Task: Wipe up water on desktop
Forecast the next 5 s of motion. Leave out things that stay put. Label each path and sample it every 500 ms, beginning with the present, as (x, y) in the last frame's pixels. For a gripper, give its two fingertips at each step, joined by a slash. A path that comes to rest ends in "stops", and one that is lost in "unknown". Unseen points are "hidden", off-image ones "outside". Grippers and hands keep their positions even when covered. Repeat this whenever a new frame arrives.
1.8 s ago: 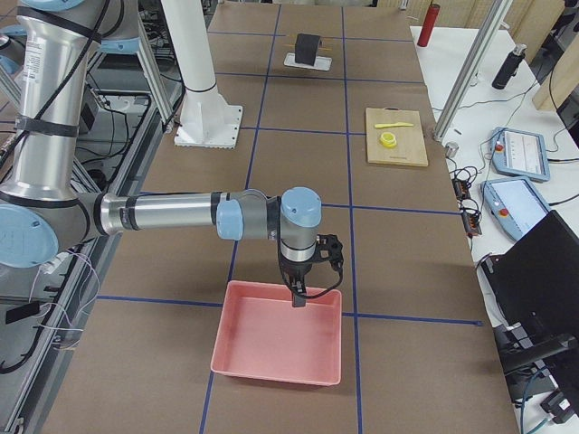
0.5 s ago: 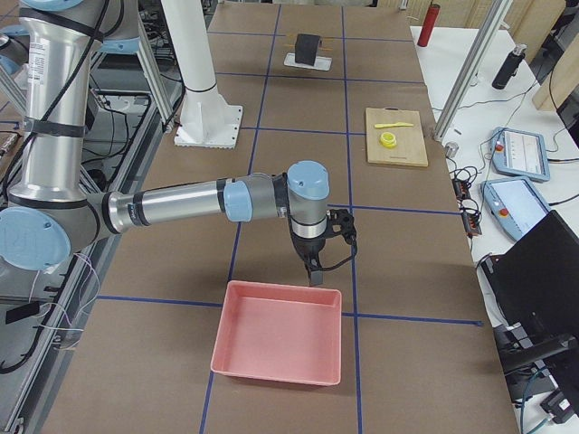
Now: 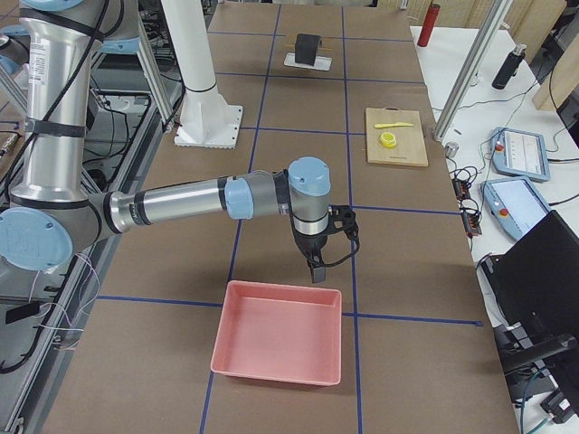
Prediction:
robot's left gripper: outside outside outside (322, 8)/(319, 12) (316, 27)/(313, 31) (315, 33)/(312, 35) (314, 35)/(312, 37) stops
robot's right gripper: (308, 252)/(316, 280) (320, 239)/(330, 266) (330, 219)/(338, 245) (328, 206)/(333, 231) stops

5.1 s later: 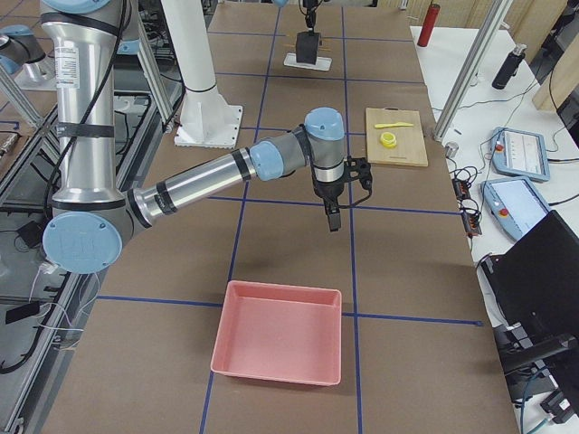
dark grey cloth: (308, 47) (319, 45) (330, 42) (342, 40) (343, 51) (340, 60) (331, 64) (322, 67) (319, 68) (317, 76) (316, 92)
robot's left gripper: (312, 37)/(312, 37) (316, 32)/(316, 32) (330, 30)/(330, 30) (344, 28)/(345, 28) (349, 36)/(349, 36) (344, 47)/(344, 46) (335, 52)/(336, 51) (323, 54)/(324, 54) stops
robot's right gripper: (328, 205)/(334, 230) (328, 205)/(334, 229) (330, 189)/(339, 211) (331, 154)/(348, 170) (326, 116)/(344, 126) (313, 94)/(330, 101) (303, 87)/(320, 92) (303, 87)/(319, 91) (306, 87)/(319, 91) (313, 90)/(314, 90) (315, 91)/(315, 91)

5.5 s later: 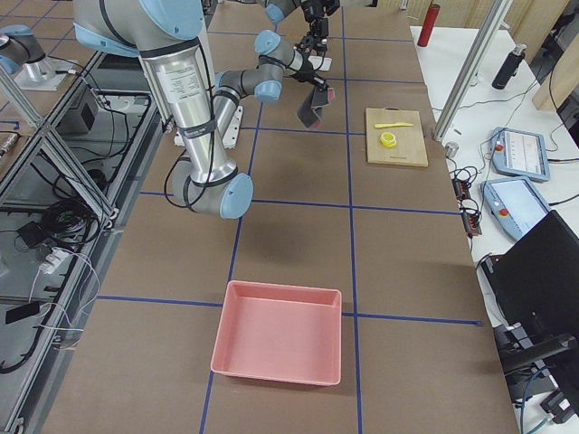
dark grey cloth: (314, 107) (327, 117) (341, 127) (350, 144) (344, 181) (339, 213) (330, 194) (321, 176) (312, 169) (303, 184) (294, 199)
robot's left gripper: (321, 57)/(324, 54) (323, 55)/(327, 53) (333, 35)/(332, 39) (332, 4)/(328, 12) outside outside stops
robot's right gripper: (326, 89)/(326, 89) (344, 87)/(344, 87) (356, 103)/(357, 103) (362, 129)/(362, 129) (361, 151)/(361, 152) (343, 207)/(343, 208) (331, 242)/(331, 242) (329, 189)/(329, 189) (313, 151)/(313, 151) (296, 172)/(296, 172) (282, 221)/(282, 221)

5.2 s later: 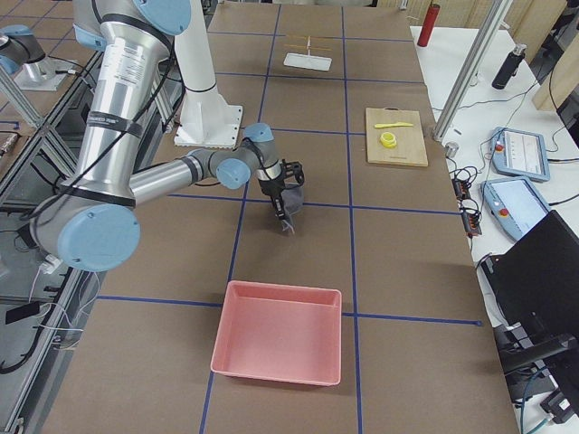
dark grey cloth: (290, 205) (292, 209) (295, 212) (289, 201) (282, 188) (275, 178) (274, 215) (274, 239) (275, 201) (277, 164) (280, 177)
robot's right gripper: (282, 240)/(282, 240) (295, 258)/(295, 259) (304, 207)/(304, 208) (289, 150)/(289, 150) (275, 153)/(275, 154) (268, 189)/(268, 189) (266, 231)/(266, 232) (272, 248)/(272, 248) (284, 201)/(284, 202) (277, 145)/(277, 145) (277, 147)/(277, 147)

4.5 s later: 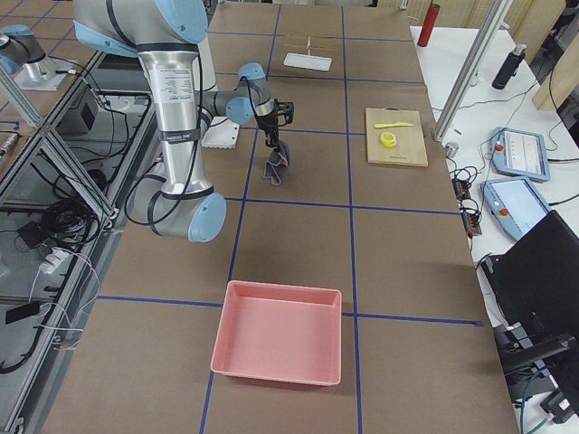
dark grey cloth: (277, 164) (280, 177) (283, 190) (288, 186) (294, 182) (302, 174) (314, 158) (325, 142) (332, 192) (307, 239) (279, 277)
robot's right gripper: (277, 145)/(277, 145) (277, 147)/(277, 148) (273, 196)/(273, 196) (279, 234)/(279, 235) (299, 204)/(299, 204) (301, 146)/(301, 147) (308, 114)/(308, 114) (324, 127)/(324, 128) (333, 173)/(333, 173) (297, 241)/(298, 242) (239, 288)/(239, 289)

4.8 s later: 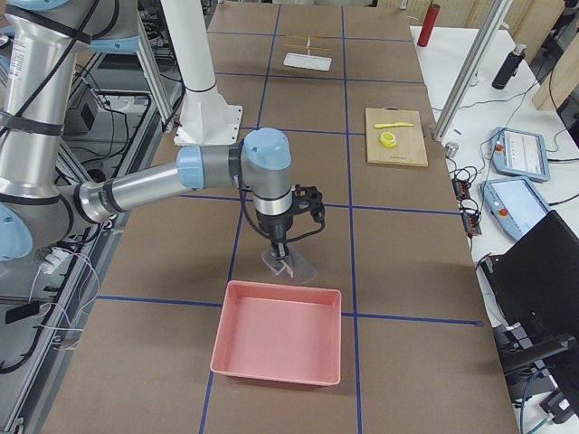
dark grey cloth: (289, 264) (266, 294) (243, 324) (241, 342) stops
robot's right gripper: (260, 272)/(260, 273) (225, 305)/(225, 306) (222, 326)/(222, 327) (226, 318)/(229, 335) (248, 288)/(248, 323) (277, 266)/(273, 298) (291, 254)/(288, 284) (291, 254)/(288, 284) (297, 254)/(295, 284) (300, 255)/(300, 285) (300, 255)/(300, 285)

